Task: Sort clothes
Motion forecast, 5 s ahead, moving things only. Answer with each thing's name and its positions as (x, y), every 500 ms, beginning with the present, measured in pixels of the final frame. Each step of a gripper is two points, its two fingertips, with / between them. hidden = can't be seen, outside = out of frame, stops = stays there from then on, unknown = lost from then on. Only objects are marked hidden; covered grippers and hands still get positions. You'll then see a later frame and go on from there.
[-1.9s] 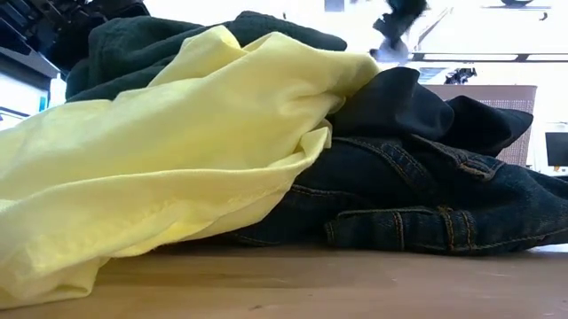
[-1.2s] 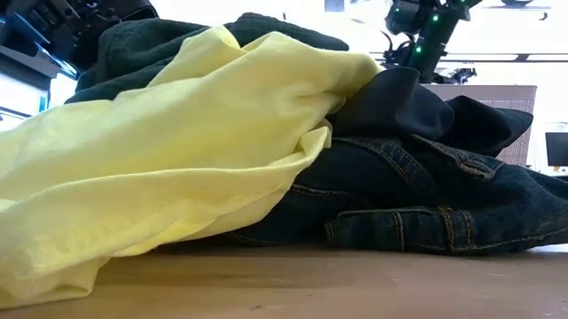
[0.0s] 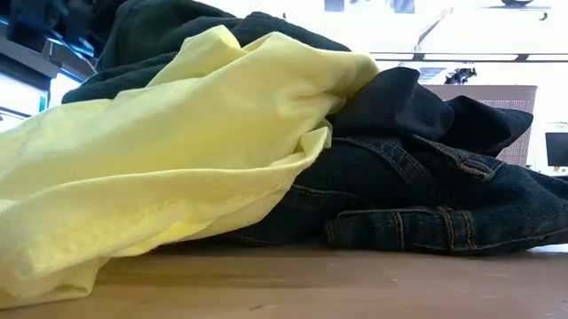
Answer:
dark green garment: (202, 62) (201, 58) (201, 58) (200, 85) (240, 51) (264, 31) hidden hidden hidden hidden hidden
robot's left gripper: (198, 75)/(186, 53) (202, 58)/(189, 35) (201, 63)/(187, 41) (190, 73)/(176, 52) (168, 74)/(159, 57) (167, 78)/(158, 62) (166, 80)/(157, 65) stops
robot's right gripper: outside (278, 3)/(283, 20) (274, 54)/(278, 76) (283, 180)/(285, 183) (270, 84)/(271, 86) outside outside (412, 103)/(415, 101) (398, 77)/(408, 70) outside outside

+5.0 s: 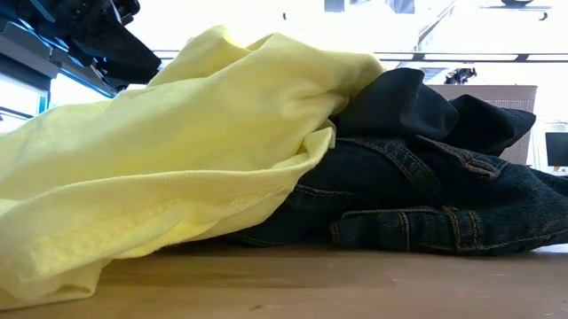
yellow shirt: (167, 159) (167, 159) (167, 159) (160, 168) (156, 166) (175, 156) (210, 140) (225, 139) (228, 136) (241, 66) (180, 49)
robot's left gripper: (167, 81)/(159, 67) (168, 79)/(161, 64) (176, 67)/(170, 51) (175, 68)/(170, 51) (175, 69)/(169, 53) (175, 69)/(169, 53) (187, 61)/(181, 42) (265, 83)/(260, 62) outside outside outside
robot's right gripper: outside (358, 70)/(360, 70) (279, 60)/(285, 83) (279, 185)/(288, 189) (281, 216)/(287, 214) (252, 47)/(253, 46) outside outside outside outside outside

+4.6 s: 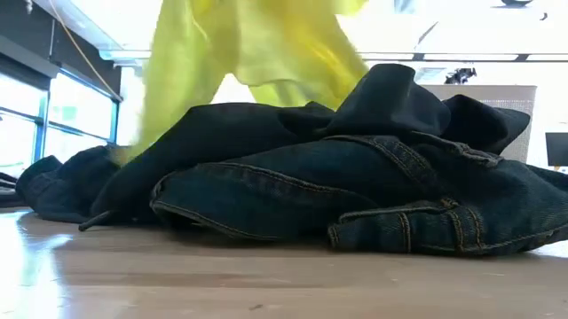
yellow shirt: (244, 49) (164, 49) (253, 71) (229, 96) (229, 106) (226, 110) (245, 91) (264, 73) (304, 43) (357, 36) (375, 69)
robot's left gripper: outside outside outside (238, 4)/(238, 4) (216, 71)/(215, 67) (211, 67)/(203, 49) (185, 54)/(184, 43) (180, 52)/(179, 41) (180, 53)/(180, 42) (184, 64)/(184, 54) (185, 70)/(185, 61)
robot's right gripper: outside outside outside outside (276, 51)/(281, 62) (240, 118)/(251, 128) (243, 220)/(249, 212) (253, 125)/(254, 125) outside outside (364, 97)/(368, 96)

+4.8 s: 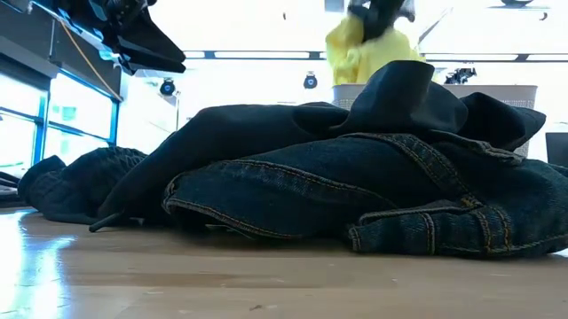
black drawstring shorts: (312, 139) (312, 139) (312, 139) (312, 139) (312, 139) (312, 139) (312, 140) (311, 142) (299, 128) (284, 90) (324, 102)
blue denim jeans: (368, 194) (368, 194) (368, 194) (368, 194) (368, 194) (368, 194) (368, 194) (370, 194) (377, 193) (382, 191) (382, 191)
robot's left gripper: (185, 69)/(185, 60) (184, 69)/(183, 59) (183, 67)/(182, 57) (183, 67)/(182, 58) (180, 73)/(180, 61) (172, 108)/(174, 98) (165, 141)/(166, 134) (168, 139)/(169, 131) (180, 125)/(180, 117) stops
robot's right gripper: (365, 64)/(368, 64) (362, 113)/(370, 111) (396, 64)/(409, 60) (377, 23)/(385, 21) (370, 44)/(378, 54) (323, 51)/(329, 70) (272, 109)/(281, 130) (302, 229)/(307, 223) (305, 166)/(306, 166) outside (314, 24)/(314, 25)

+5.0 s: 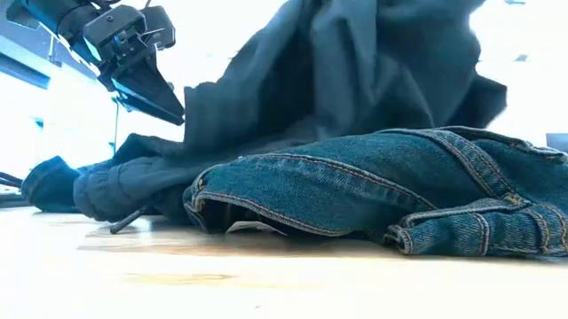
black drawstring shorts: (324, 102) (311, 120) (311, 122) (310, 126) (308, 132) (306, 137) (315, 135) (275, 80) (342, 9) (453, 51) (439, 97)
robot's left gripper: (183, 122)/(183, 115) (187, 117)/(188, 110) (187, 117)/(188, 110) (187, 117)/(188, 110) (183, 120)/(183, 112) (182, 121)/(181, 113) (162, 125)/(161, 117) (148, 105)/(149, 99) stops
robot's right gripper: (314, 24)/(314, 25) (253, 101)/(255, 105) (235, 82)/(243, 94) (225, 125)/(239, 140) (222, 156)/(234, 161) (241, 241)/(246, 238) (247, 191)/(248, 191) outside outside (401, 41)/(401, 40) (380, 106)/(381, 106)

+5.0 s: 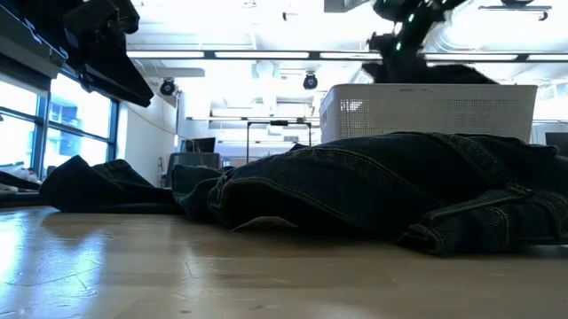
robot's right gripper: (380, 106)/(381, 106) (359, 138)/(367, 136) (362, 67)/(371, 69) (418, 174)/(432, 174) (397, 138)/(410, 138) (369, 53)/(380, 54) outside outside outside (337, 72)/(340, 84) (310, 88)/(315, 96)

